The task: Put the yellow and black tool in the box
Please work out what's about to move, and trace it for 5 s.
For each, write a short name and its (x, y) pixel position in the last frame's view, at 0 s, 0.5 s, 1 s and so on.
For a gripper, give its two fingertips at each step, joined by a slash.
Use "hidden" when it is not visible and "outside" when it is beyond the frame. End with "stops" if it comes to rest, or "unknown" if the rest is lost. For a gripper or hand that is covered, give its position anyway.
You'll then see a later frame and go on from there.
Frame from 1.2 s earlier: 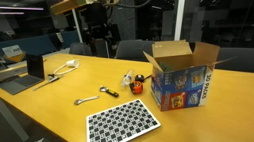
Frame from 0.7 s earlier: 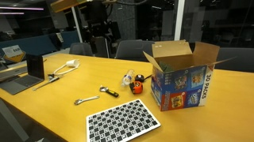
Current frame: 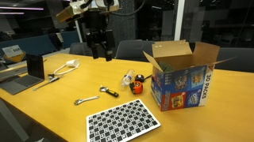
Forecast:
yellow and black adjustable wrench: (109, 92) (109, 92) (109, 92) (109, 92) (109, 92) (109, 92) (109, 92) (109, 92) (109, 92) (109, 87) (110, 71)
gripper: (110, 60)/(97, 58) (103, 65)/(99, 62) (102, 71)/(105, 68) (103, 78)/(110, 76) (103, 82)/(112, 79) (105, 87)/(114, 84) (105, 92)/(114, 88) (106, 95)/(114, 91) (109, 95)/(112, 93) (110, 94)/(112, 92) (111, 81)/(113, 79)

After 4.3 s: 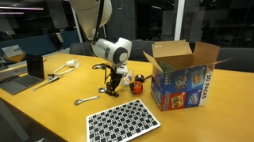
yellow and black adjustable wrench: (109, 92) (110, 76) (111, 60) (120, 47) (146, 37) (169, 35) (175, 50) hidden hidden hidden hidden
gripper: (109, 95)/(112, 93) (112, 87)/(113, 85) (111, 65)/(112, 64) (120, 36)/(120, 35) (151, 10)/(150, 10) (175, 27)/(172, 27) (183, 50)/(179, 49) (188, 48)/(178, 47) (174, 20)/(162, 23) (130, 7)/(117, 10) (107, 33)/(90, 31)

